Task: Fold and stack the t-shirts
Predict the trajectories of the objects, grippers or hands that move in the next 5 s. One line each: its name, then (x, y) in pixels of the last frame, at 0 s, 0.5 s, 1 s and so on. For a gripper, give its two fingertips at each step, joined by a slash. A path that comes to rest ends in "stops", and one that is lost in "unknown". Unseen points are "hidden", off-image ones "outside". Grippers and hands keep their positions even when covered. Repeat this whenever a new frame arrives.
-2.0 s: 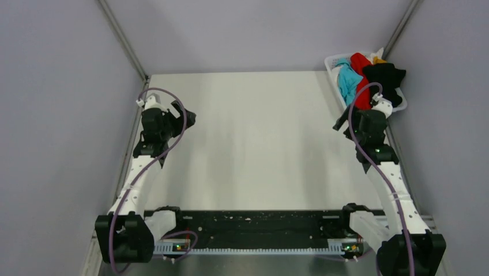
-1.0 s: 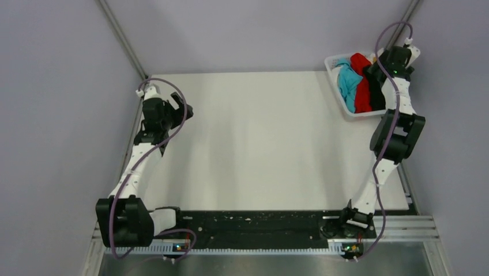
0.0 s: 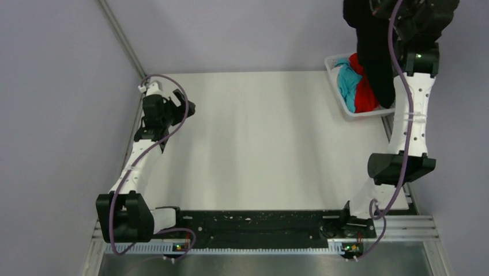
black t-shirt: (373, 44) (240, 67) (257, 138) (258, 139) (258, 139) (258, 139) (258, 139) (258, 139) (258, 139) (252, 137) (253, 108)
robot's left gripper: (176, 113)/(193, 104) (162, 119)/(180, 107) (161, 130)/(179, 117) (168, 148)/(184, 134) (178, 144)/(187, 135) (187, 139)/(187, 139) (186, 139)/(186, 139) (184, 138)/(184, 138) (182, 138)/(182, 138) (179, 123)/(179, 123) (159, 79)/(159, 79)
robot's right gripper: outside (259, 17)/(259, 17) (304, 102)/(322, 111) (280, 110)/(300, 109) (242, 109)/(260, 104) (238, 115)/(255, 109) (233, 118)/(250, 110) (228, 120)/(244, 112) (240, 116)/(244, 115) (272, 91)/(272, 91) (340, 30)/(340, 30)

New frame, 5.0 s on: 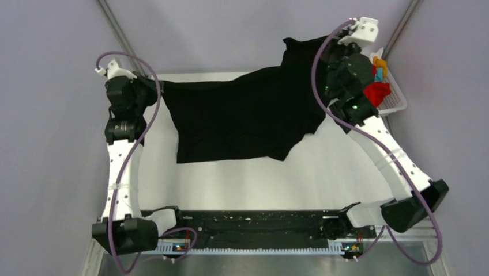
black t-shirt: (252, 109) (273, 86) (279, 121) (247, 129) (250, 156) (251, 156) (251, 156) (253, 149) (254, 140) stops
robot's left gripper: (161, 81)/(161, 81) (115, 61)/(115, 61) (87, 62)/(87, 62) (137, 42)/(137, 42) (174, 108)/(188, 97) (171, 95)/(186, 83) (193, 123)/(207, 112) (195, 117)/(209, 105) (198, 105)/(211, 93) (172, 111)/(188, 97) (163, 185)/(175, 166)
robot's right gripper: (336, 31)/(336, 31) outside outside outside (288, 70)/(294, 69) (285, 78)/(306, 77) (287, 119)/(306, 122) (293, 115)/(312, 120) (296, 98)/(314, 104) (301, 94)/(320, 100) (300, 106)/(317, 113)

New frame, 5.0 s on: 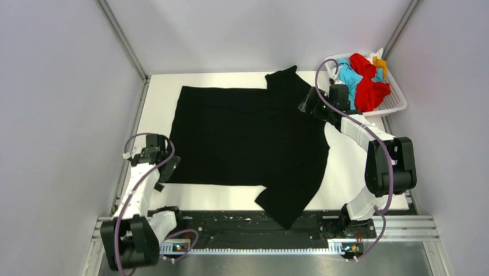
robot's left gripper: (163, 185)/(174, 166) (171, 182)/(175, 174) (174, 175)/(174, 175) (174, 175)/(174, 175) (178, 174)/(178, 174) (181, 174)/(181, 174) (181, 173)/(181, 173) (178, 180)/(178, 180) (173, 178)/(173, 178) (179, 157)/(179, 157) (181, 141)/(181, 141)
robot's right gripper: (300, 106)/(317, 113) (303, 102)/(320, 109) (300, 109)/(320, 114) (271, 183)/(283, 173) (277, 206)/(287, 198) (278, 221)/(285, 215) (285, 212)/(285, 212) (294, 219)/(294, 219) (299, 201)/(299, 201) (300, 152)/(300, 152) (301, 130)/(301, 130)

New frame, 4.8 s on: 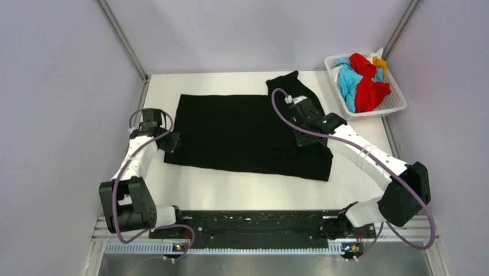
black t-shirt: (253, 132) (253, 131) (253, 130) (253, 130) (253, 130) (253, 130) (254, 133) (256, 140) (260, 159) stops
robot's left gripper: (180, 143)/(180, 143) (180, 141)/(184, 133) (174, 135)/(184, 117) (186, 141)/(199, 125) (188, 146)/(201, 131) (188, 143)/(202, 129) (194, 146)/(208, 132) (199, 163)/(213, 149) (196, 193)/(210, 176) (194, 172)/(209, 156) (170, 148)/(183, 131)
robot's right gripper: (302, 139)/(302, 139) (301, 127)/(302, 127) (290, 127)/(311, 123) (276, 148)/(294, 148) (262, 131)/(279, 130) (263, 115)/(281, 115) (285, 143)/(303, 146) (295, 162)/(315, 166) (303, 179)/(324, 185) (305, 186)/(326, 195) (293, 138)/(313, 144)

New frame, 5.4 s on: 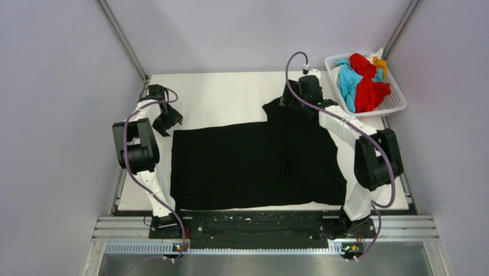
black t-shirt: (261, 161) (261, 161) (259, 160) (258, 158) (257, 158) (257, 158) (257, 158) (257, 158) (255, 163) (253, 170) (253, 173)
robot's left gripper: (169, 134)/(179, 124) (173, 137)/(180, 132) (178, 134)/(178, 134) (177, 127)/(177, 127) (178, 127)/(178, 127) (178, 127)/(178, 127) (179, 126)/(179, 126) (180, 123)/(180, 123) (179, 132)/(179, 132) (176, 140)/(176, 140) (174, 146)/(174, 146)
robot's right gripper: (283, 98)/(303, 103) (282, 84)/(302, 87) (278, 81)/(296, 83) (275, 94)/(291, 94) (281, 95)/(287, 94) (283, 97)/(289, 97) (283, 96)/(283, 96) (286, 99)/(286, 99) (288, 115)/(288, 115) (289, 141)/(289, 141) (293, 164)/(293, 164)

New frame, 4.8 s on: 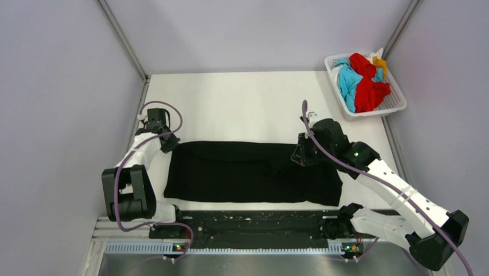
black t-shirt: (253, 172) (253, 173) (253, 173) (253, 173) (253, 173) (253, 173) (253, 173) (253, 173) (252, 169) (246, 146) (248, 143)
robot's left gripper: (174, 146)/(174, 146) (174, 148)/(174, 148) (167, 153)/(172, 149) (164, 142)/(179, 125) (191, 152)/(206, 139) (182, 157)/(197, 143) (179, 158)/(194, 144) (180, 157)/(195, 143) (180, 157)/(195, 143) (196, 167)/(212, 154) (229, 191)/(246, 181)
robot's right gripper: (293, 157)/(293, 157) (296, 183)/(296, 183) (291, 185)/(301, 185) (283, 163)/(303, 163) (271, 181)/(289, 178) (304, 189)/(328, 193) (297, 180)/(319, 181) (276, 178)/(294, 178) (279, 171)/(296, 177) (275, 120)/(291, 126) (258, 93)/(272, 94)

